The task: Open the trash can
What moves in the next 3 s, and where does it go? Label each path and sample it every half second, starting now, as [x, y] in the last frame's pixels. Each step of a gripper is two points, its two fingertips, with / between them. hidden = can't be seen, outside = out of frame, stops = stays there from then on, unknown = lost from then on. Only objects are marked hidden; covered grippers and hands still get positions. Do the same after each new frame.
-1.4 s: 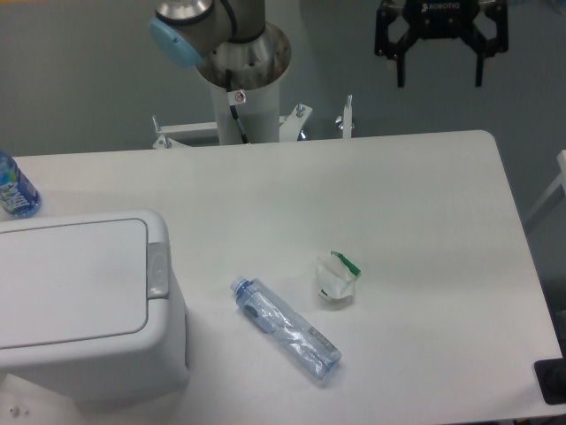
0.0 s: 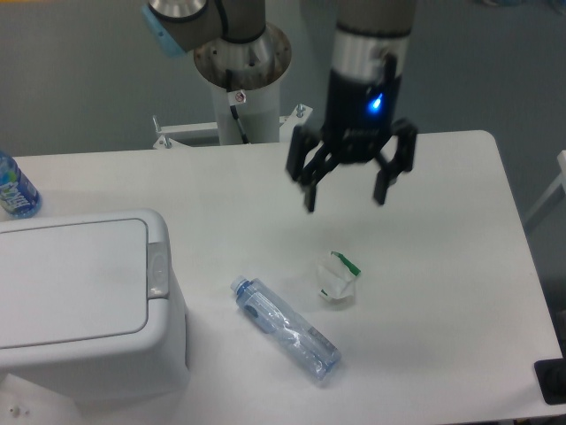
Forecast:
gripper: [377, 202]/[312, 209] [314, 253]/[250, 260] [271, 268]/[206, 272] [244, 269]/[178, 272] [229, 271]/[163, 273] [232, 276]/[166, 279] [247, 278]/[172, 278]

